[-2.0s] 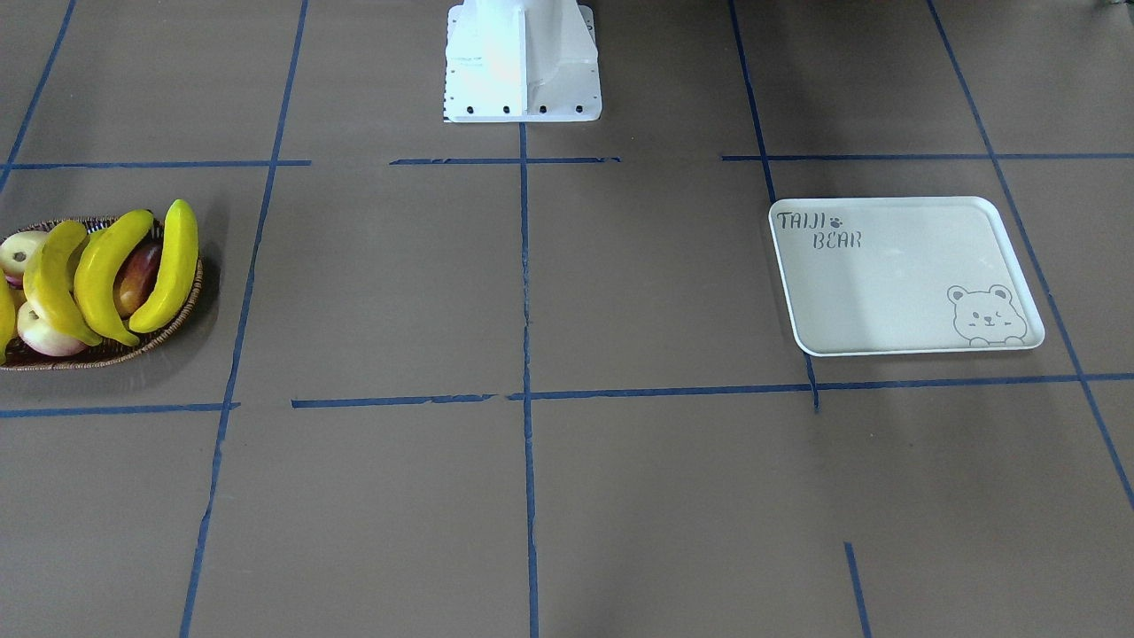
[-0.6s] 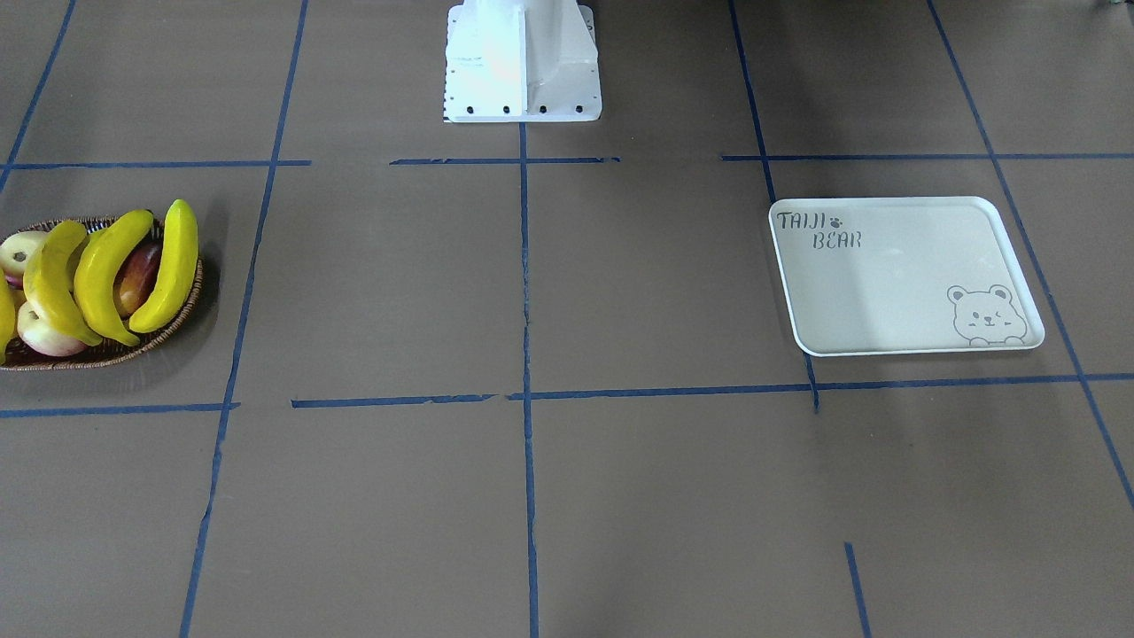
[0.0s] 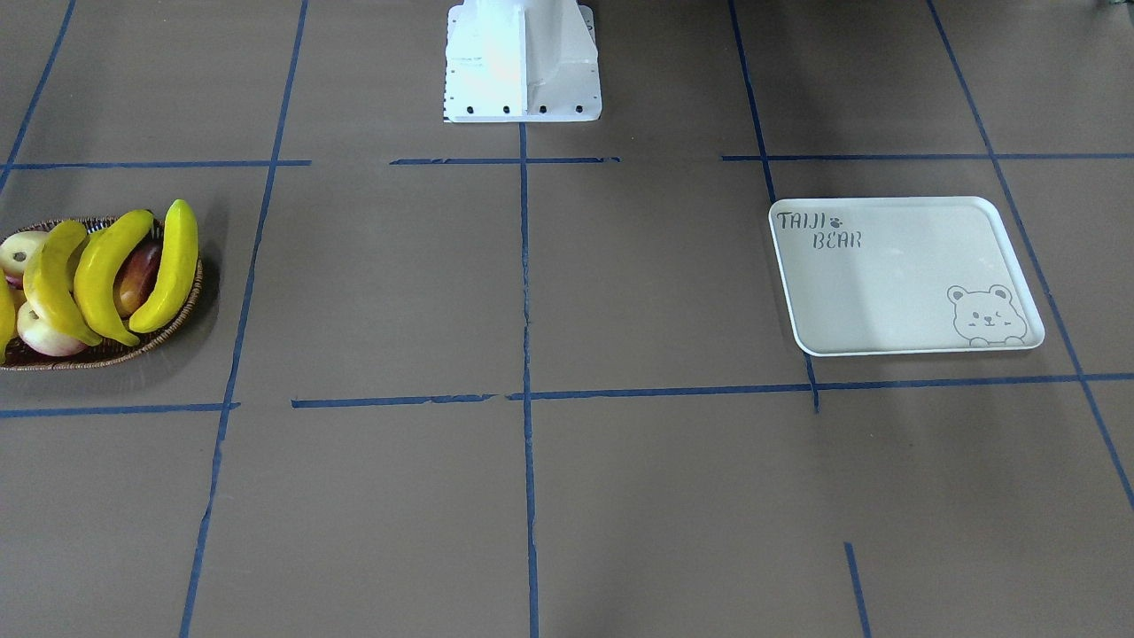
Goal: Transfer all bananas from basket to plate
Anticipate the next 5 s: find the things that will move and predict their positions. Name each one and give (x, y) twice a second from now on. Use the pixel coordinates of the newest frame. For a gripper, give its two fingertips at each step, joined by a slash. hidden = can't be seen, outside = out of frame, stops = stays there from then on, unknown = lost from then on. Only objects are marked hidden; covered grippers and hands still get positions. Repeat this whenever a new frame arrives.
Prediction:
robot's right gripper: outside outside outside outside outside outside (3, 247)/outside (7, 258)/outside (4, 265)/outside (1, 267)/outside outside

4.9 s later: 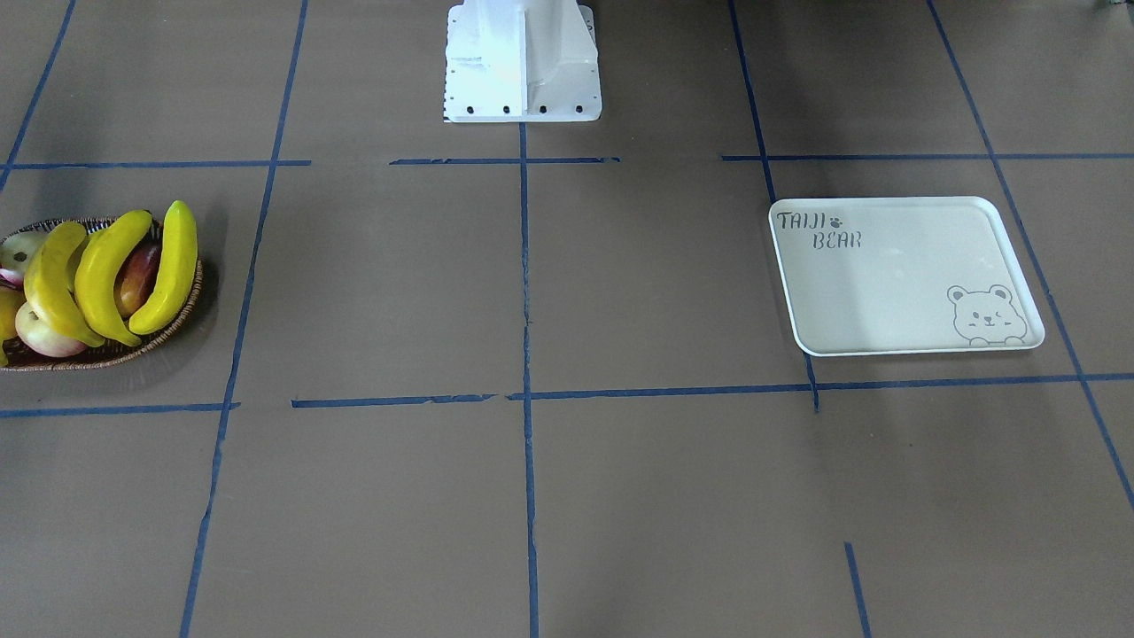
slender yellow banana: (0, 319) hidden hidden hidden (79, 251) (245, 217) (411, 183) (463, 164) (486, 150) (490, 148) (494, 146)
robot's left gripper: outside outside outside outside (1129, 257)/(1074, 249) (1007, 276)/(964, 269) (860, 278)/(820, 270) (700, 241)/(666, 229) (576, 198)/(537, 179) (534, 178)/(494, 156) (509, 168)/(469, 146)
robot's right gripper: outside outside outside outside (108, 201)/(79, 218) (304, 167)/(276, 183) (450, 138)/(422, 153) (488, 122)/(461, 137) (508, 107)/(481, 123) (513, 102)/(486, 118) (515, 101)/(488, 117)

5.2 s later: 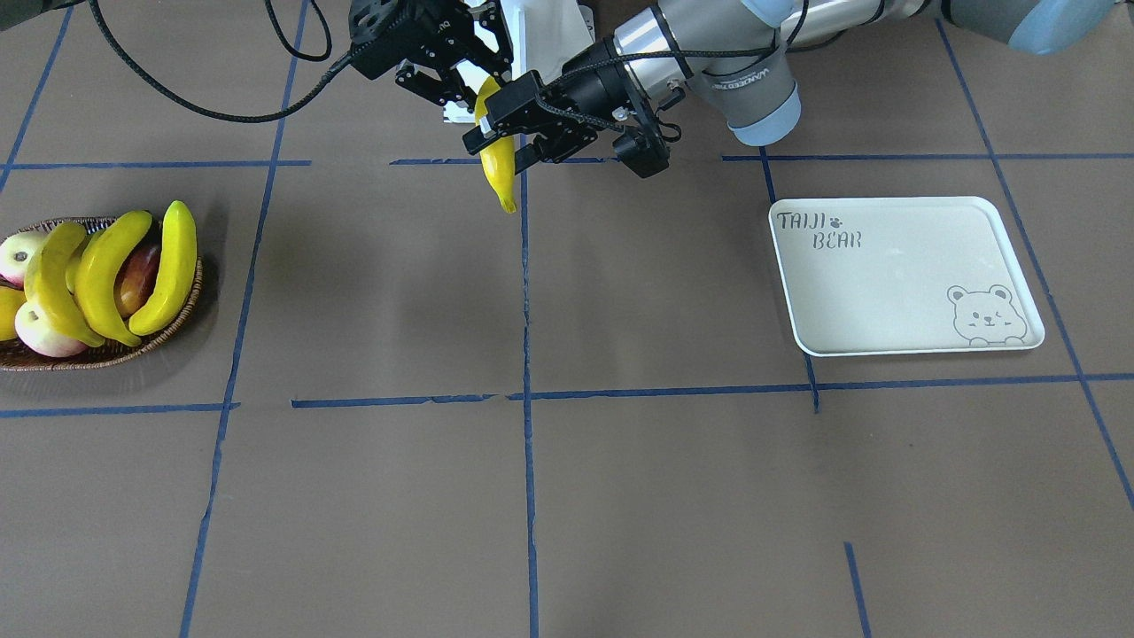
slender yellow banana: (496, 145) (497, 144) (501, 145) (592, 177) (683, 210) (774, 243) (855, 257) (935, 270) (981, 278) stops
robot's left gripper: (506, 168)/(467, 146) (491, 167)/(470, 156) (489, 166)/(471, 156) (507, 191)/(488, 183) (615, 255)/(594, 255) (777, 274)/(755, 278) (924, 280)/(899, 286) (979, 293)/(954, 299) (990, 296)/(963, 303) (1018, 293)/(959, 311) (1034, 303)/(972, 320)
robot's right gripper: (516, 100)/(489, 116) (516, 99)/(490, 115) (521, 86)/(483, 110) (514, 60)/(454, 101) (438, 100)/(377, 130) (391, 141)/(328, 160) (384, 151)/(321, 167) (384, 153)/(321, 168) (384, 153)/(321, 169) (381, 152)/(317, 168) (373, 156)/(309, 172)

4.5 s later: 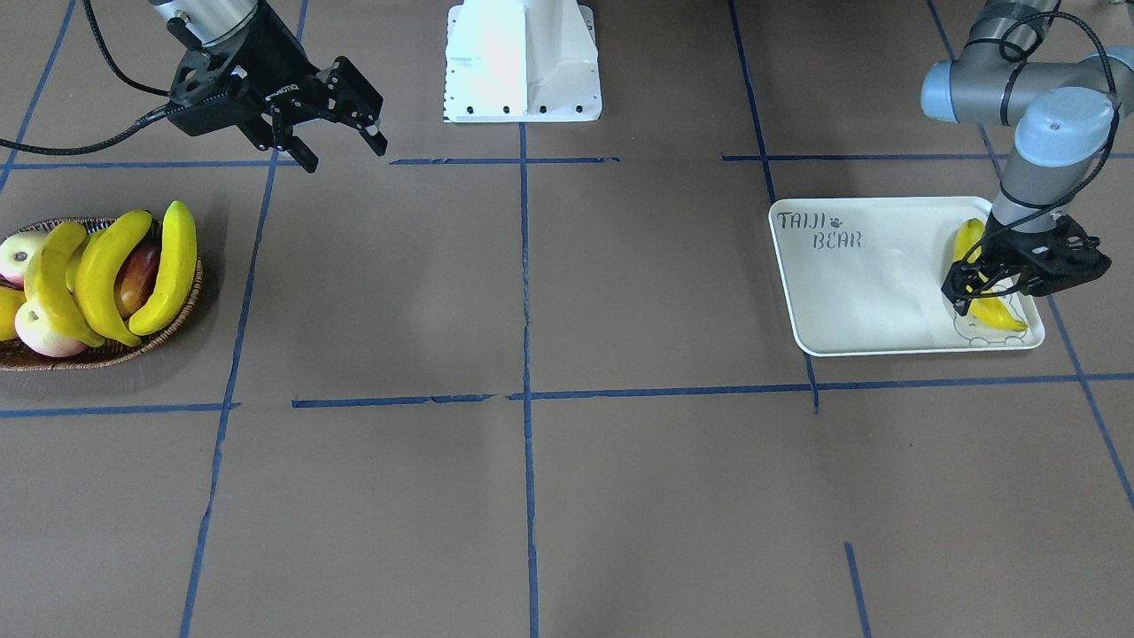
robot's left gripper: (1018, 293)/(959, 311) (1033, 303)/(972, 320) (1128, 307)/(1051, 314) (1110, 309)/(1033, 310) (1071, 304)/(1000, 306) (1014, 302)/(949, 310) (985, 298)/(922, 306) stops
robot's right gripper: (381, 152)/(317, 168) (373, 156)/(309, 172) (328, 173)/(259, 187) (194, 211)/(111, 223) (69, 222)/outside (41, 214)/outside (37, 247)/outside (56, 246)/outside (76, 240)/(12, 263) (79, 242)/(16, 264) (81, 243)/(29, 262)

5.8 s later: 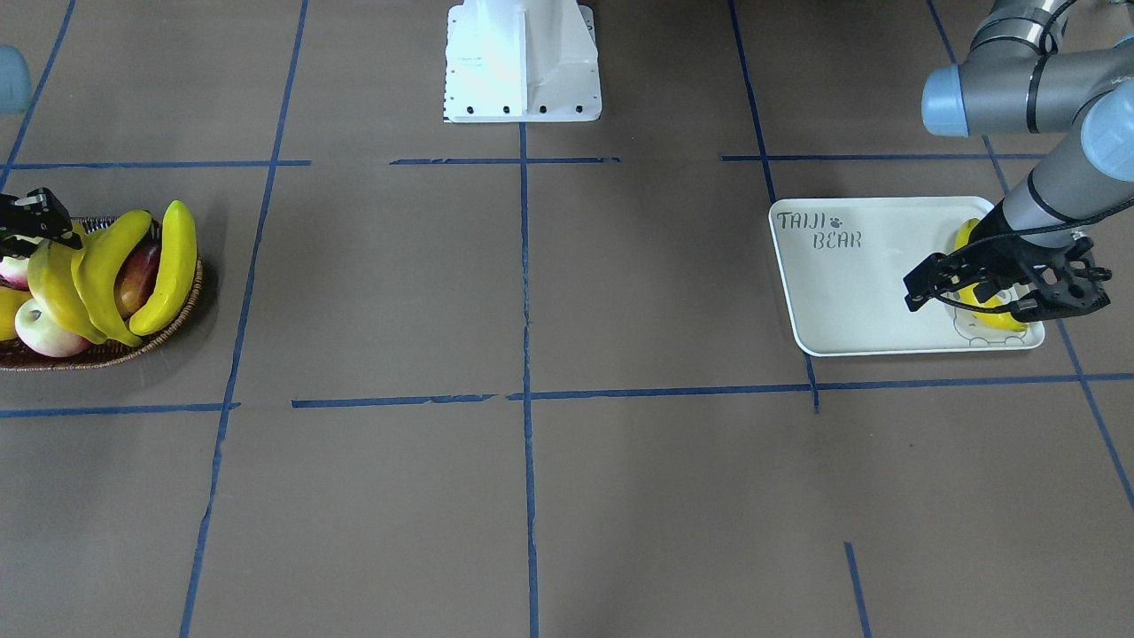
thick yellow banana: (57, 285) (27, 282) (144, 270) (283, 257) (401, 234) (468, 214) (498, 202) (507, 195) stops
robot's left gripper: (974, 298)/(911, 306) (973, 300)/(910, 308) (961, 304)/(898, 310) (875, 310)/(812, 314) (803, 324)/(749, 326) (736, 326)/(698, 324) (630, 267)/(599, 260) (567, 222)/(531, 206) (537, 199)/(502, 180) (514, 194)/(481, 176) (507, 197)/(485, 186)
robot's right gripper: (77, 244)/(50, 256) (54, 238)/(24, 251) (80, 222)/(50, 237) (278, 209)/(248, 223) (422, 183)/(391, 196) (499, 167)/(470, 179) (517, 160)/(488, 173) (524, 154)/(495, 167) stops

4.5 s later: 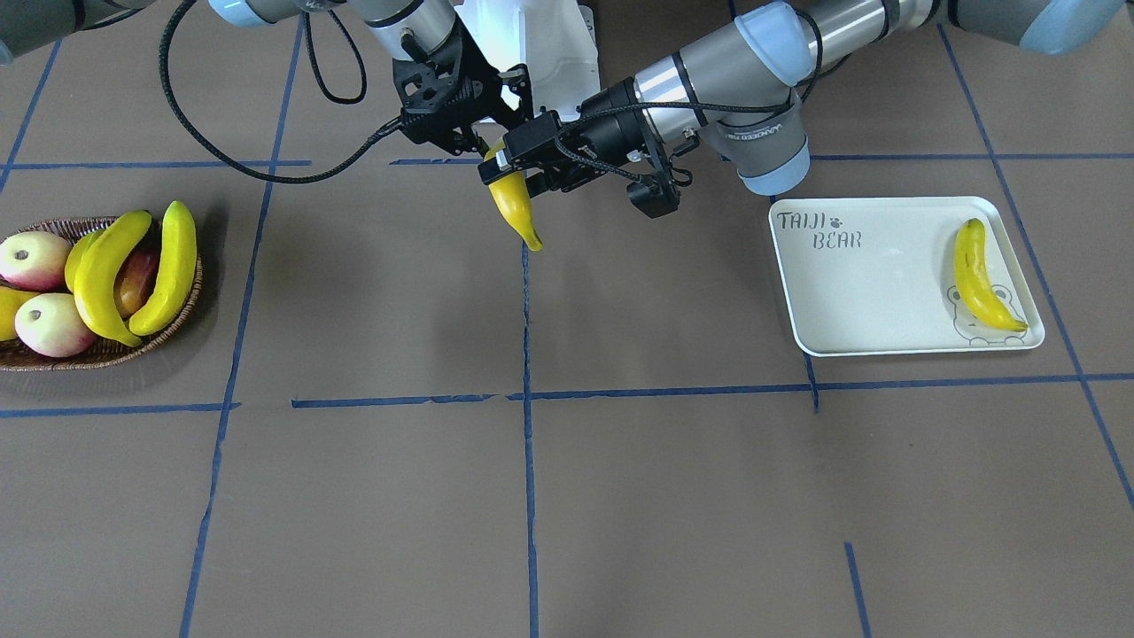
thick yellow banana: (510, 191) (511, 191) (514, 193) (554, 228) (634, 260) (786, 286) (870, 285) (919, 272) (932, 270) stops
robot's left gripper: (514, 194)/(481, 176) (507, 197)/(485, 186) (503, 198)/(488, 190) (522, 222)/(506, 216) (623, 282)/(606, 283) (787, 314)/(771, 317) (885, 300)/(870, 304) (921, 286)/(905, 290) (939, 282)/(922, 287) (954, 272)/(915, 280) (933, 251)/(893, 260)
robot's right gripper: (525, 152)/(497, 164) (525, 150)/(497, 163) (533, 142)/(487, 163) (533, 117)/(470, 149) (507, 97)/(443, 131) (485, 107)/(421, 138) (473, 116)/(408, 145) (471, 116)/(406, 145) (469, 117)/(405, 146) (444, 129)/(379, 155) (328, 170)/(260, 189)

